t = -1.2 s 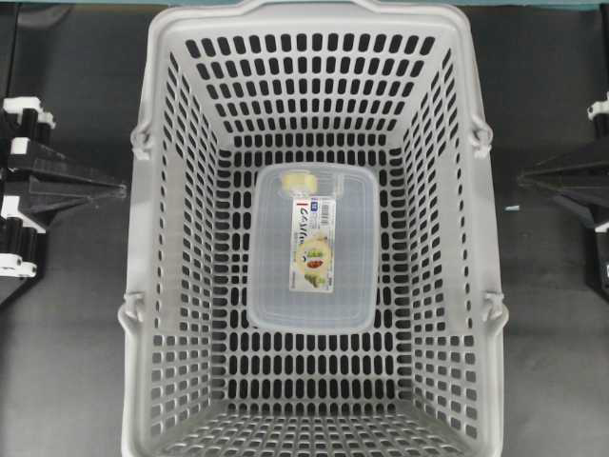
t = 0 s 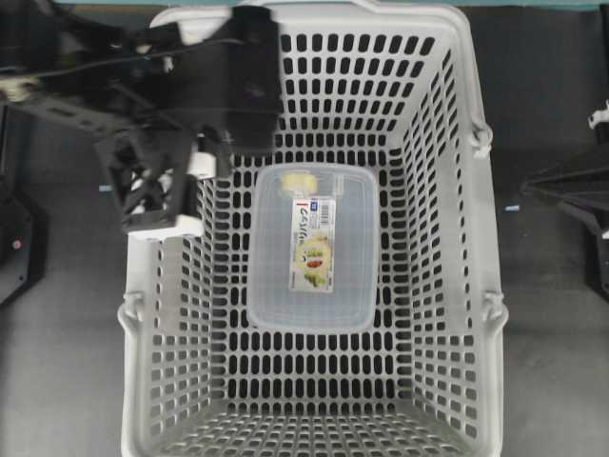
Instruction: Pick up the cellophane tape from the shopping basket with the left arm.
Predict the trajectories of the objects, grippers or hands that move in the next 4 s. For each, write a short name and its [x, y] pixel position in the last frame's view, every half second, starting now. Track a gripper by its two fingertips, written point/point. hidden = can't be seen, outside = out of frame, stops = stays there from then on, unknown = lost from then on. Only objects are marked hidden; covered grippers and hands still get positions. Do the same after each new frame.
yellowish cellophane tape roll: [313, 256] [313, 256] [313, 256] [313, 256] hidden hidden [313, 256] [315, 247] [318, 232]
left gripper: [192, 206]/[207, 135] [262, 215]/[276, 147] [308, 269]/[318, 192] [320, 284]/[327, 207] [318, 294]/[326, 215] [317, 292]/[324, 220] [315, 289]/[322, 226] [316, 273]/[321, 223] [319, 251]/[323, 213]
right gripper: [522, 184]/[522, 189] [524, 181]/[524, 186] [526, 181]/[527, 188] [513, 189]/[517, 212] [526, 167]/[537, 230] [527, 169]/[538, 232] stops

